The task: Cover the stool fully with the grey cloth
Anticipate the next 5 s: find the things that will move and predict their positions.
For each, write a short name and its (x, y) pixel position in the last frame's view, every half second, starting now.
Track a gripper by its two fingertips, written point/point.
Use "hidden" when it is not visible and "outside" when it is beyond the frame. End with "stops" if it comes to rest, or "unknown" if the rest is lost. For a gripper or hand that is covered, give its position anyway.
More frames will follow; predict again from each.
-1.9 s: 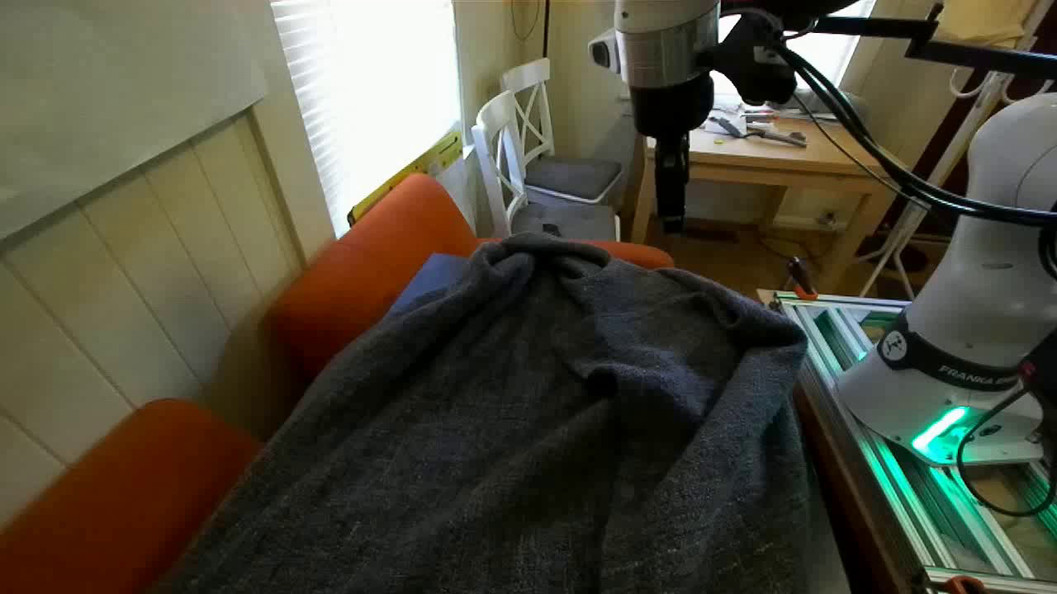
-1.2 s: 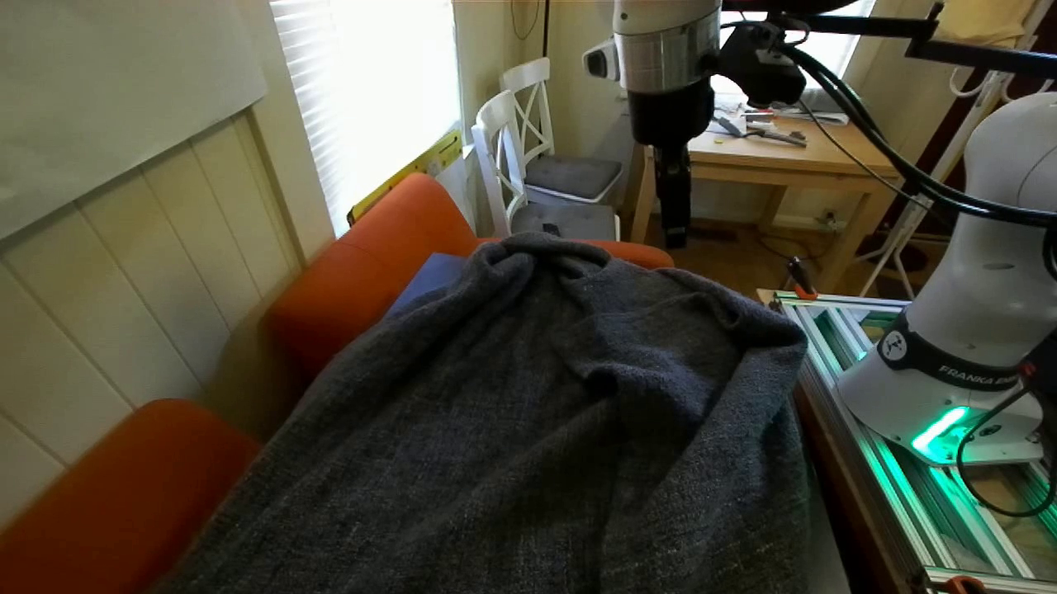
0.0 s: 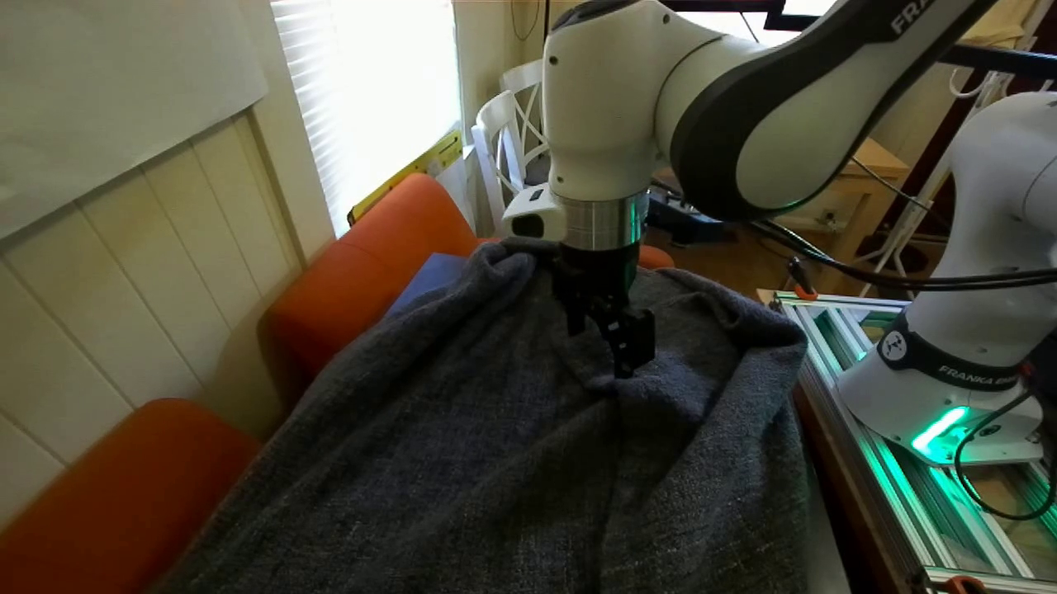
gripper: (577, 334)/(620, 376) (553, 326)/(592, 369) (560, 339)/(590, 372) (568, 348)/(579, 359) (584, 309)/(587, 312) (613, 283)/(617, 285) (585, 278)/(604, 295) (569, 254)/(612, 297) (584, 299)/(634, 342) (567, 318)/(608, 362) (567, 328)/(585, 349)

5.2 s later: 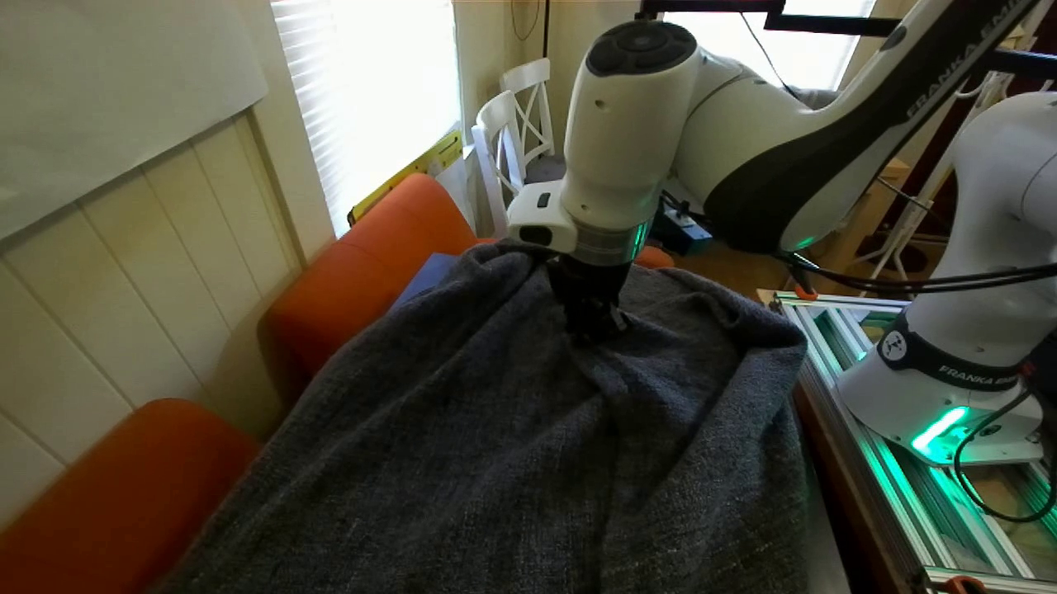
grey cloth: (538, 442) (538, 442) (538, 442) (552, 441) (578, 440) (573, 443) (550, 445) stops
gripper: (571, 330)/(580, 341) (582, 330)/(583, 332) (648, 310)/(649, 311) (823, 310)/(826, 310) (923, 312)/(927, 311) (908, 332)/(924, 325) (816, 335)/(871, 320) (723, 297)/(800, 296) (638, 296)/(702, 328) (569, 321)/(602, 374) (573, 311)/(581, 335)

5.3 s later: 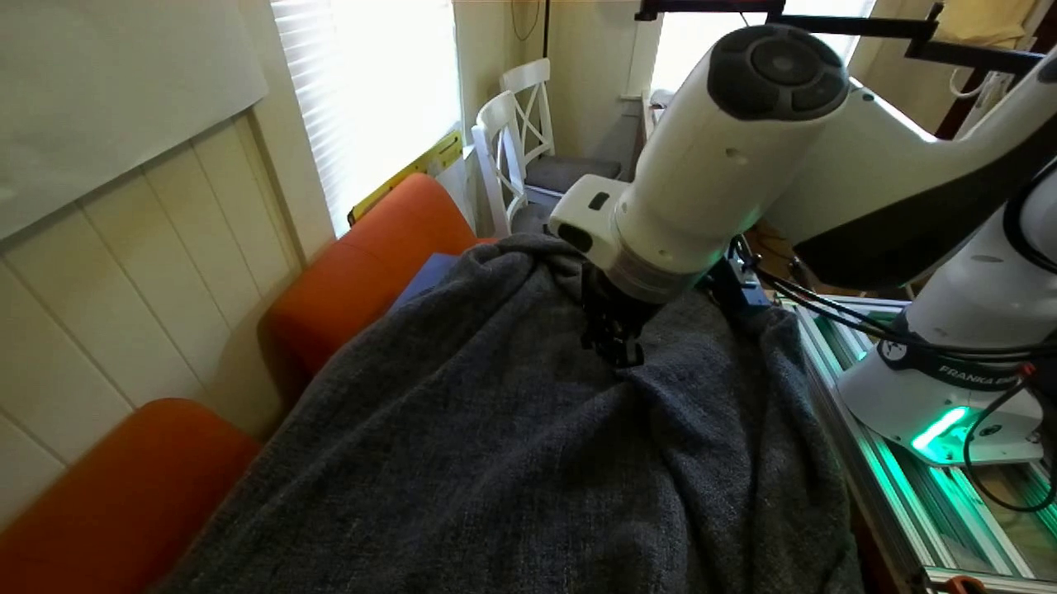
gripper: (586, 339)/(587, 345) (590, 378)/(590, 378) (588, 387)/(588, 388) (612, 416)/(612, 417) (699, 432)/(700, 432) (726, 442)/(726, 442) (626, 436)/(627, 437) (592, 412)/(595, 415) (528, 281)/(548, 309) (478, 220)/(478, 272) (468, 226)/(462, 279)

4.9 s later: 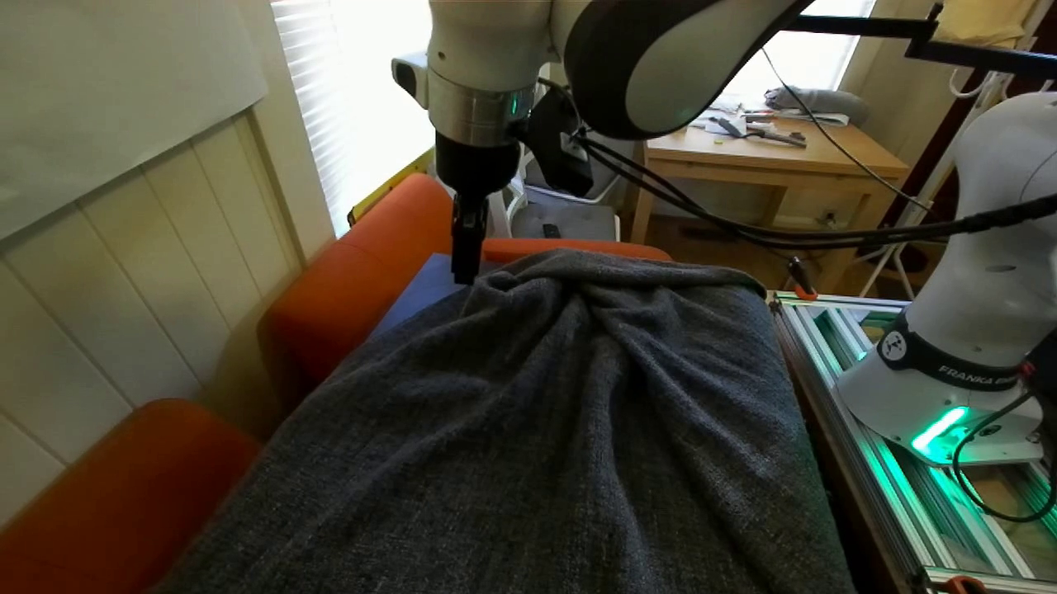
grey cloth: (540, 449) (540, 449) (540, 449) (540, 449) (540, 449) (541, 449) (537, 445) (529, 439) (521, 432) stops
gripper: (468, 227)/(463, 279) (465, 224)/(447, 281) (468, 230)/(440, 283) (475, 243)/(446, 294) (496, 268)/(468, 303) (501, 276)/(488, 291) (498, 282)/(497, 284) (446, 258)/(446, 258) (395, 226)/(395, 226) (385, 226)/(385, 226) (382, 233)/(382, 233)

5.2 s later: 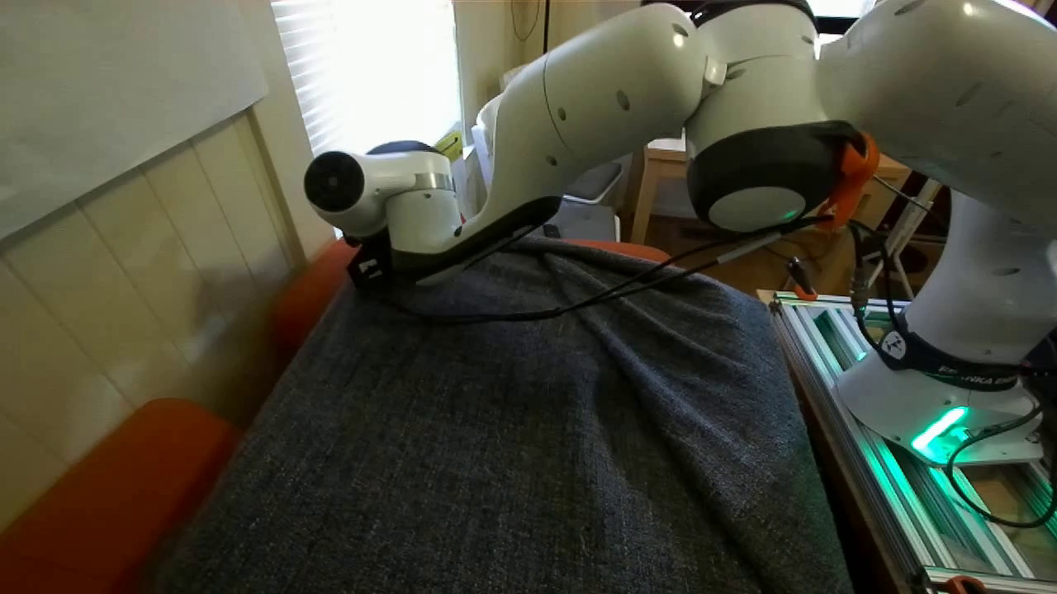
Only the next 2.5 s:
gripper: (387, 231)/(383, 232) (424, 185)/(398, 190) (466, 124)/(422, 141) (482, 109)/(437, 134) (512, 125)/(463, 147) (524, 133)/(475, 145)

